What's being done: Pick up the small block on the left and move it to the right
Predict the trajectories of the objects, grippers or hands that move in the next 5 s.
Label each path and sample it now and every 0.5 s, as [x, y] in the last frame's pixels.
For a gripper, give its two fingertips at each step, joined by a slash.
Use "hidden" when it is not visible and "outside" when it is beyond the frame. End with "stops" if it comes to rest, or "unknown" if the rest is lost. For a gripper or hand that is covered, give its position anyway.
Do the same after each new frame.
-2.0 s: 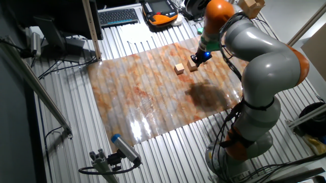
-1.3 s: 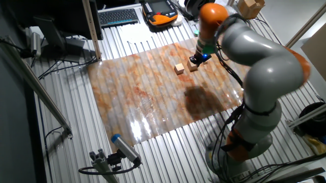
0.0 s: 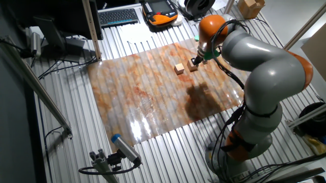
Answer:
gripper: [196, 65]/[202, 63] [198, 64]/[205, 62] [199, 64]/[202, 63] [200, 64]/[200, 64] [200, 64]/[200, 64] [201, 62]/[202, 62] [202, 56]/[207, 55] [204, 56]/[211, 54] [207, 54]/[213, 53] [204, 55]/[210, 53] [201, 57]/[207, 56]

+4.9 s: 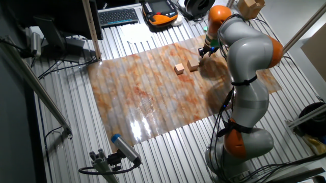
small wooden block: [205, 62] [205, 62] [205, 62] [205, 61] [203, 59] [199, 57] [193, 59] stops
gripper: [201, 57]/[207, 55] [200, 59]/[207, 57] [200, 60]/[206, 59] [201, 60]/[205, 59] [200, 58]/[204, 58] [196, 55]/[200, 55] [191, 56]/[195, 57] stops

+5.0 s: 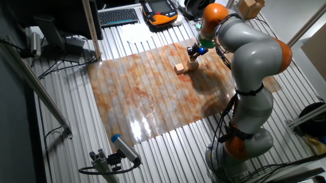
small wooden block: [193, 59] [193, 59] [185, 55] [177, 58] [169, 63] [161, 67] [162, 68] [165, 69] [166, 70] stops
gripper: [190, 57]/[194, 57] [190, 57]/[194, 57] [182, 52]/[186, 53] [174, 55]/[178, 57] [167, 61]/[171, 62] [159, 65]/[163, 66] [159, 66]/[163, 67] [163, 68]/[167, 68] [164, 68]/[169, 69] [164, 68]/[171, 69] [165, 64]/[168, 64]

